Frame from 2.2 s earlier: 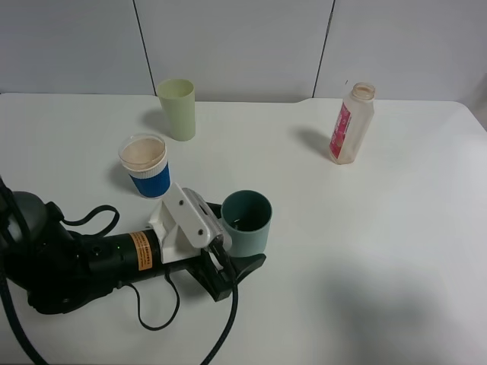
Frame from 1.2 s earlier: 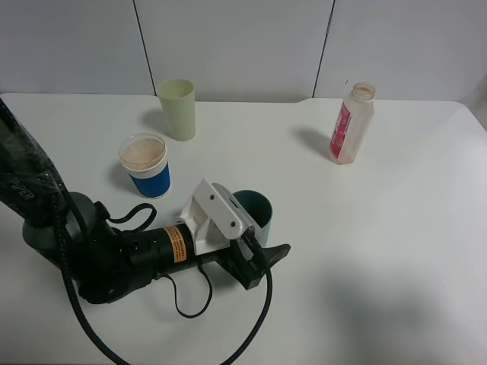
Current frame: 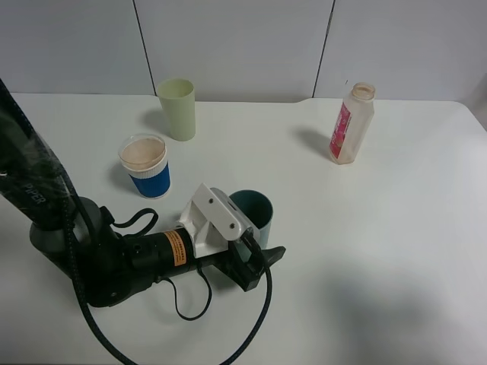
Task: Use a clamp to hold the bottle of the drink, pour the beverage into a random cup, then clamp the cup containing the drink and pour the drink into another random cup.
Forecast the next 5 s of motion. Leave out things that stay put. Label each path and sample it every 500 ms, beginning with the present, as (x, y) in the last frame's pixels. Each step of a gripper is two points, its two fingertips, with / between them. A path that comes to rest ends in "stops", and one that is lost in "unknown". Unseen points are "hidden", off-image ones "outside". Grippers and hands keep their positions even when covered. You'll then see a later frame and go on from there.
teal cup: (247, 224) (253, 222) (253, 207) (215, 200) (177, 193) (141, 191) (106, 196) (76, 198) (42, 176) (27, 148) (25, 117)
black robot gripper: (285, 249)/(256, 208) (279, 246)/(257, 214) (282, 230)/(258, 199) (246, 221)/(215, 195) (211, 211)/(173, 190) (175, 207)/(133, 190) (140, 209)/(95, 196) (108, 209)/(62, 198) (76, 186)/(31, 176) (64, 160)/(19, 147) (64, 131)/(19, 116)

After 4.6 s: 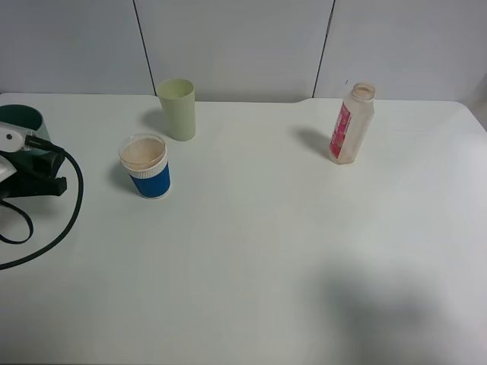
teal cup: (25, 140) (26, 108) (36, 94) (45, 74) (69, 63) (90, 54) (108, 49) (126, 52) (130, 58) (133, 50) (137, 51)
black robot gripper: (63, 154)/(18, 140) (65, 124)/(20, 107) (75, 112)/(33, 93) (81, 95)/(43, 72) (100, 86)/(66, 59) (118, 78)/(87, 48) (131, 74)/(105, 43) (145, 78)/(124, 44) (147, 84)/(128, 48) (149, 76)/(133, 40) (150, 78)/(137, 40)

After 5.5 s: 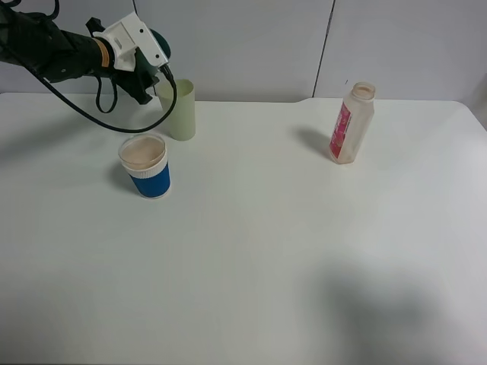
teal cup: (147, 53) (148, 54) (150, 55) (151, 56) (151, 58) (151, 59) stops
black robot gripper: (158, 80)/(148, 40) (157, 82)/(150, 40) (155, 83)/(153, 40) (153, 84)/(154, 40) (151, 85)/(154, 40) (150, 86)/(154, 41) (149, 87)/(154, 41) (147, 88)/(154, 42) stops

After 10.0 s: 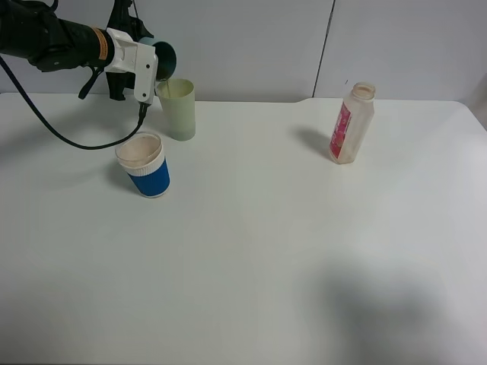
teal cup: (150, 56) (152, 56) (155, 52) (157, 46) (157, 47) (157, 48) (157, 49) (158, 51) (159, 52) (159, 51) (155, 38)
black robot gripper: (141, 80)/(154, 36) (141, 80)/(156, 36) (145, 76)/(158, 32) (147, 70)/(160, 27) (146, 70)/(160, 27) (144, 70)/(161, 27) (142, 70)/(163, 28) (140, 69)/(164, 28) (139, 68)/(165, 29) (139, 67)/(166, 28) (143, 60)/(160, 15)

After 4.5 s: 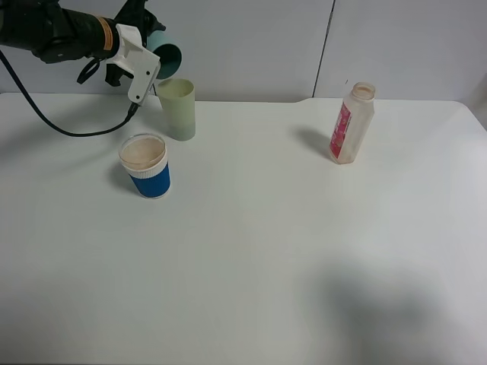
teal cup: (159, 52) (156, 38) (139, 27) (122, 15) (102, 11) (79, 22) (61, 37) (44, 52) (29, 64) (39, 90) (52, 114)
black robot gripper: (139, 68)/(166, 28) (144, 60)/(161, 16) (136, 51)/(143, 9) (128, 41)/(124, 2) (117, 35)/(100, 3) (103, 44)/(74, 15) (91, 58)/(55, 34) (78, 70)/(38, 50) (65, 78)/(21, 63) (74, 101)/(32, 90) (84, 124)/(43, 114)

